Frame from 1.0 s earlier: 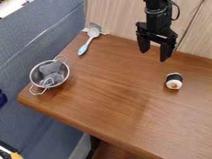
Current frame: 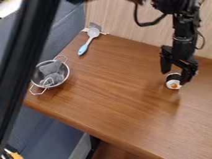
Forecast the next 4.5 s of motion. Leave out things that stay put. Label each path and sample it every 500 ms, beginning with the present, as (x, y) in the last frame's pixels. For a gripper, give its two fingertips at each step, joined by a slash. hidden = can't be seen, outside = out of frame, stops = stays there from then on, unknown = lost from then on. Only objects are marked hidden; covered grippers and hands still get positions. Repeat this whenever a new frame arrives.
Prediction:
toy sushi roll: (174, 81) (169, 79) (170, 80) (169, 77) (152, 70) (135, 73) (119, 83) (106, 91) (109, 92) (113, 93)
black robot gripper: (165, 73)/(183, 85) (163, 78)/(179, 89) (164, 81)/(176, 88) (163, 78)/(176, 85) (146, 71)/(159, 78) (129, 74)/(143, 81) (111, 84)/(126, 91) (98, 91)/(114, 98) (99, 89)/(118, 98) (110, 80)/(128, 91)

